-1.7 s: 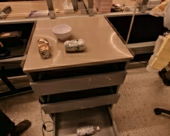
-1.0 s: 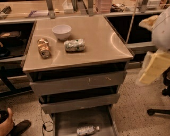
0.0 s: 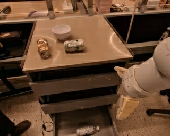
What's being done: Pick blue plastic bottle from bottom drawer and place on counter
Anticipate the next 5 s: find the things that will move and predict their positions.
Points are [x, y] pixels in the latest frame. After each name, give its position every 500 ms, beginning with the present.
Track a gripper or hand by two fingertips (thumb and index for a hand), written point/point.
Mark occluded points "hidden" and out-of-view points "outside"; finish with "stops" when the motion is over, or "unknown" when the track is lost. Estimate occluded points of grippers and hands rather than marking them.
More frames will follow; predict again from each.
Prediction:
robot gripper: [119, 118]/[115, 68] [114, 123]/[111, 75] [108, 129]/[104, 86] [101, 134]/[97, 100] [99, 135]/[93, 104] [100, 135]/[96, 106] [102, 135]/[98, 108] [102, 135]/[99, 110] [98, 135]/[96, 112] [98, 135]/[95, 113] [96, 135]/[93, 114]
human hand: outside [13, 116]/[7, 120] outside outside [5, 121]/[0, 124] [18, 120]/[12, 123] [16, 117]/[10, 120] [10, 115]/[4, 118] outside outside outside

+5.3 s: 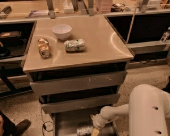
robot gripper: [93, 135]/[91, 115] [91, 135]/[88, 117] [90, 135]/[87, 118] [92, 135]/[88, 120] [92, 135]/[88, 122] [92, 135]/[88, 123] [90, 135]/[88, 127] [90, 135]/[88, 128] [90, 135]/[88, 128] [92, 135]/[89, 128] [93, 135]/[91, 128]
human hand: [1, 116]/[0, 119] [5, 117]/[1, 120] [10, 120]/[4, 123] [10, 121]/[4, 124] [7, 124]/[1, 126] outside outside outside outside outside outside

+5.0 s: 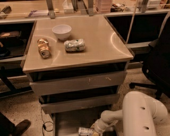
plastic bottle with blue and white label: [89, 133] [91, 131] [93, 130] [94, 128] [95, 126] [96, 122] [97, 118] [97, 115] [97, 107] [97, 98] [99, 95]
robot gripper: [93, 135]/[91, 128] [95, 135]/[93, 126] [96, 135]/[95, 125] [96, 134]/[96, 123] [96, 133]/[97, 121] [98, 130]/[98, 117] [99, 126]/[100, 114] [99, 124]/[100, 110] [99, 116]/[100, 101] [100, 107]/[101, 92] [101, 104]/[103, 89]

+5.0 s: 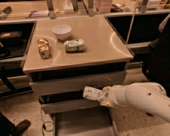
plastic bottle with blue and white label: [99, 95] [103, 85] [105, 77] [111, 64] [117, 45] [116, 43] [116, 36] [117, 31] [119, 28] [118, 30] [117, 32]
robot gripper: [101, 104]/[103, 89] [105, 95]/[107, 79] [107, 87]/[109, 70] [111, 75]/[116, 57] [116, 56]/[121, 38] [115, 54]/[120, 36] [115, 47]/[120, 30] [116, 41]/[121, 25] [118, 38]/[123, 24] [117, 39]/[122, 26] [117, 41]/[121, 28]
human hand: outside outside outside outside outside outside [4, 83]/[0, 82] [7, 87]/[3, 86] [2, 96]/[0, 95] [8, 99]/[5, 97] [14, 101]/[9, 98]

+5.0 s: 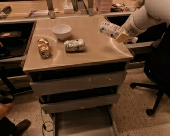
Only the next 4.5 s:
plastic bottle with blue and white label: [117, 32] [113, 35] [109, 37] [105, 39] [103, 41] [100, 42] [100, 43] stops
robot gripper: [117, 41]/[121, 28] [113, 43]/[117, 30] [108, 45]/[113, 33] [105, 47]/[109, 35] [103, 48]/[107, 37] [100, 49]/[104, 38] [100, 50]/[104, 39] stops
human hand: [14, 101]/[9, 98] [11, 99]/[6, 96] [8, 96]/[3, 94] [7, 95]/[2, 93] [10, 97]/[5, 94] [12, 98]/[7, 95] [10, 96]/[5, 95] outside outside outside

